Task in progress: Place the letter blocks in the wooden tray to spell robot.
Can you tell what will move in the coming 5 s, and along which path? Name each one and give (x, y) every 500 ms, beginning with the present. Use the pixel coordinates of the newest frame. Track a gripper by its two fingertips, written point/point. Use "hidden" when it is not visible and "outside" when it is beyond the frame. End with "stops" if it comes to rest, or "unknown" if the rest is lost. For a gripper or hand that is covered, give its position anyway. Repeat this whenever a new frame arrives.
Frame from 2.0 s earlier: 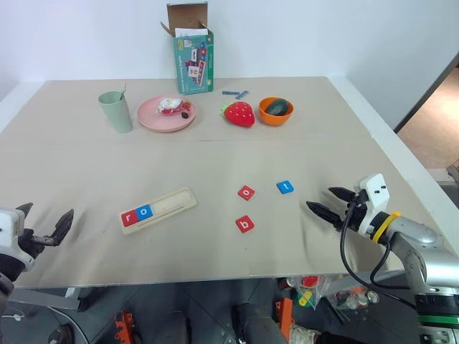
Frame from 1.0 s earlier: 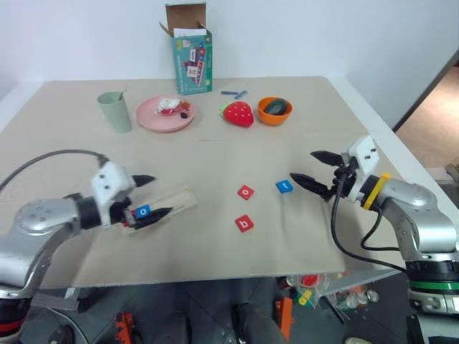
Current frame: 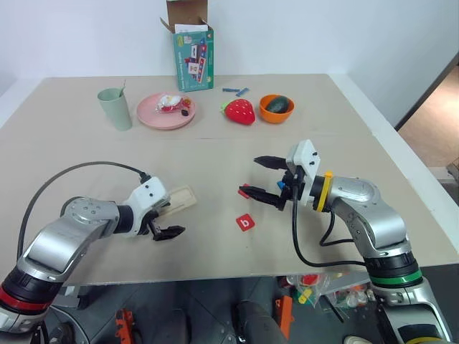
wooden tray: (158, 210) (163, 213) (173, 215) (194, 212) (203, 210) (204, 208) (203, 208) (202, 207) (202, 207) (198, 208) (195, 209)
red letter b block: (245, 222) (246, 222) (246, 222) (246, 222) (248, 221) (249, 221) (248, 221) (247, 221) (246, 220) (242, 219) (191, 195)
left gripper: (171, 204)/(186, 229) (177, 208)/(185, 222) (188, 213)/(191, 221) (207, 214)/(208, 223) (215, 212)/(216, 221) (216, 203)/(218, 219) (212, 188)/(217, 220) (202, 196)/(213, 230) (192, 205)/(209, 239) (189, 211)/(205, 244) (160, 209)/(181, 232)
right gripper: (239, 187)/(254, 160) (238, 198)/(248, 166) (238, 203)/(246, 169) (239, 198)/(248, 165) (239, 196)/(248, 164) (243, 200)/(252, 168) (251, 209)/(256, 177) (249, 221)/(251, 191) (246, 232)/(245, 206) (242, 227)/(244, 212) (191, 204)/(194, 188)

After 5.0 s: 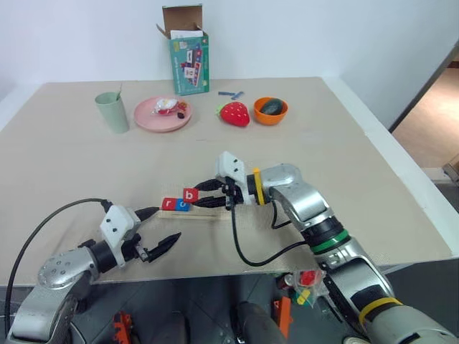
red letter b block: (191, 195) (201, 204) (196, 204) (194, 204) (194, 204) (193, 204) (192, 204) (191, 204) (191, 206) (193, 206) (189, 206)
left gripper: (160, 209)/(181, 232) (157, 206)/(179, 229) (160, 205)/(182, 229) (166, 206)/(187, 232) (169, 207)/(191, 234) (171, 206)/(193, 234) (174, 206)/(195, 234) (169, 206)/(191, 233) (170, 204)/(192, 230) (181, 208)/(200, 239) (188, 210)/(204, 244)
right gripper: (191, 204)/(194, 188) (202, 211)/(204, 196) (197, 211)/(200, 196) (205, 196)/(211, 176) (216, 176)/(225, 154) (205, 182)/(210, 170) (194, 188)/(194, 186) (192, 194)/(194, 191) (194, 196)/(195, 193) (222, 188)/(232, 168) (222, 194)/(237, 175)

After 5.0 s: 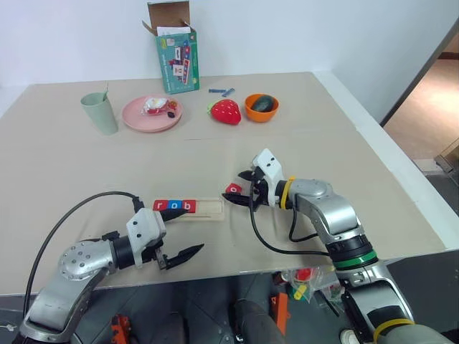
red letter o block: (234, 190) (235, 189) (237, 188) (242, 196) (247, 203) (249, 206) (251, 206) (233, 201) (213, 201) (203, 204) (200, 205)
left gripper: (188, 210)/(204, 244) (186, 213)/(202, 247) (185, 214)/(201, 248) (186, 211)/(202, 245) (187, 208)/(203, 241) (190, 208)/(207, 242) (188, 214)/(204, 248) (179, 212)/(198, 243) (174, 207)/(195, 234) (173, 204)/(194, 230) (172, 203)/(194, 229)
right gripper: (222, 194)/(237, 175) (229, 193)/(239, 182) (231, 192)/(240, 182) (238, 194)/(248, 178) (244, 196)/(255, 173) (250, 212)/(252, 184) (250, 217)/(245, 197) (233, 210)/(232, 193) (212, 208)/(213, 193) (201, 212)/(203, 196) (197, 213)/(200, 198)

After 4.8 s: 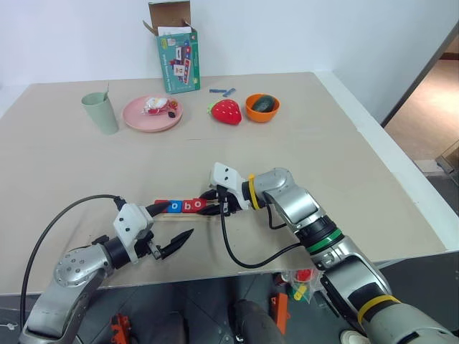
blue letter t block: hidden hidden hidden (274, 183) (273, 183) (273, 183) (269, 192) (257, 203) (249, 206) (246, 207) (246, 208)
left gripper: (172, 203)/(194, 229) (173, 203)/(194, 229) (173, 203)/(195, 229) (178, 206)/(199, 234) (189, 213)/(205, 246) (197, 206)/(212, 241) (199, 197)/(215, 231) (199, 197)/(215, 231) (198, 199)/(214, 234) stops
right gripper: (196, 213)/(199, 198) (197, 212)/(200, 197) (197, 212)/(201, 196) (211, 185)/(222, 167) (238, 173)/(257, 159) (255, 181)/(273, 172) (258, 192)/(271, 184) (248, 204)/(260, 195) (235, 204)/(252, 194) (238, 206)/(246, 184) (245, 212)/(238, 183)

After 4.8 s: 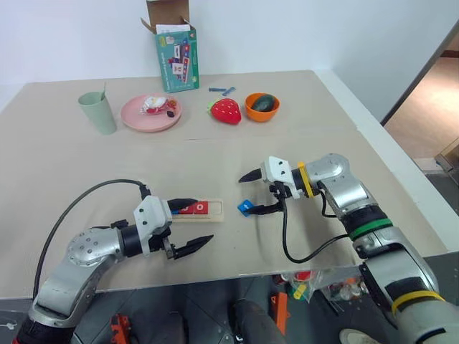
blue letter t block: (246, 208) (245, 207) (244, 207) (242, 206) (240, 204) (229, 195) (222, 201) (216, 206) (214, 205) (215, 204) (219, 202)
left gripper: (198, 201)/(214, 235) (196, 202)/(213, 236) (194, 204)/(211, 237) (193, 205)/(211, 238) (193, 205)/(211, 238) (189, 204)/(208, 236) (186, 201)/(206, 231) (183, 199)/(204, 227) (182, 200)/(203, 229) stops
right gripper: (245, 211)/(238, 181) (244, 214)/(238, 186) (243, 216)/(238, 190) (239, 216)/(235, 193) (236, 213)/(235, 195) (224, 204)/(227, 189) (215, 209)/(221, 194) (207, 213)/(216, 198) (206, 212)/(215, 197) (207, 210)/(216, 196) (210, 208)/(219, 194)

